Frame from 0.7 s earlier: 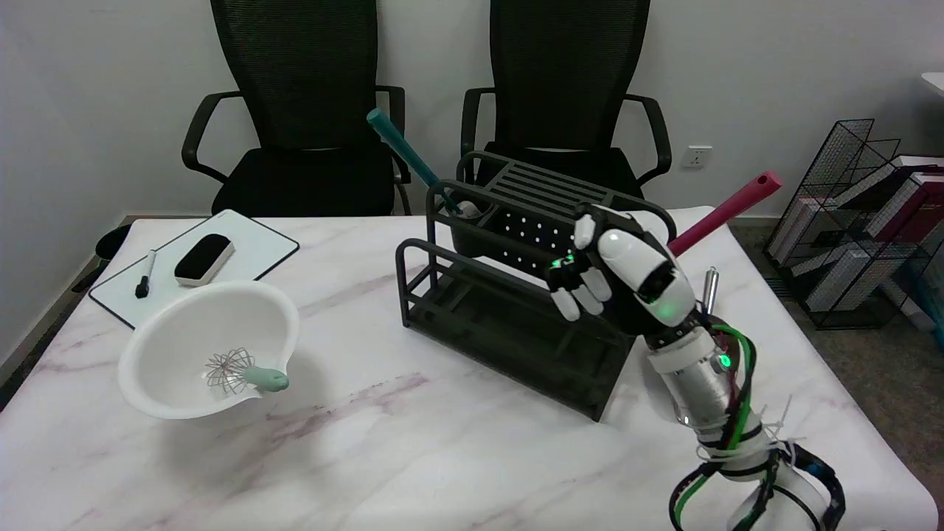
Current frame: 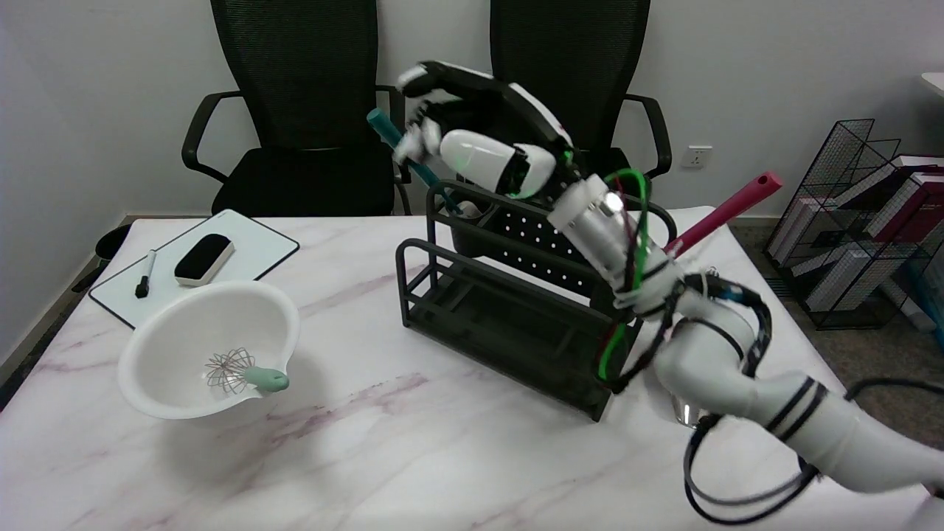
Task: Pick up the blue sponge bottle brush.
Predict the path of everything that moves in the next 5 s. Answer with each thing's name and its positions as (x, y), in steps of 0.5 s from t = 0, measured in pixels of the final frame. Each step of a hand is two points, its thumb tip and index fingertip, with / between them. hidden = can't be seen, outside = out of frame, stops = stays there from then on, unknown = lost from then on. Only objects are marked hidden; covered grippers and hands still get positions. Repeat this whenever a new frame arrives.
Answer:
blue sponge bottle brush: (429, 177) (429, 177) (429, 177) (429, 177) (429, 177) (429, 177) (428, 177) (428, 177) (431, 175) (440, 173) (448, 172)
five-fingered robot hand: (444, 146)/(403, 83) (434, 143)/(403, 52) (424, 139)/(404, 21) (409, 152)/(398, 40) (395, 169)/(389, 66) (380, 178)/(375, 79) (365, 186)/(360, 89) (349, 193)/(346, 98) (355, 178)/(347, 112) (364, 158)/(368, 123) (374, 141)/(389, 127)

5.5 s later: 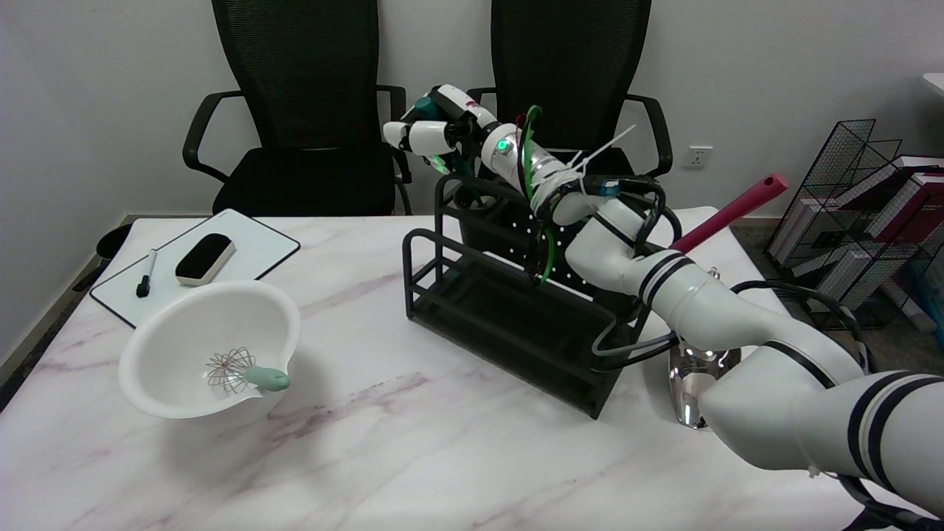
blue sponge bottle brush: (454, 171) (465, 170) (473, 168) (473, 162) (468, 157) (466, 152) (474, 144) (476, 125) (478, 94) (466, 68) (434, 52)
five-fingered robot hand: (386, 130)/(401, 125) (401, 119)/(422, 124) (412, 110)/(437, 122) (412, 96)/(437, 113) (406, 85)/(432, 107) (404, 77)/(430, 100) (416, 68)/(442, 91) (419, 44)/(446, 68) (420, 19)/(447, 46) outside outside

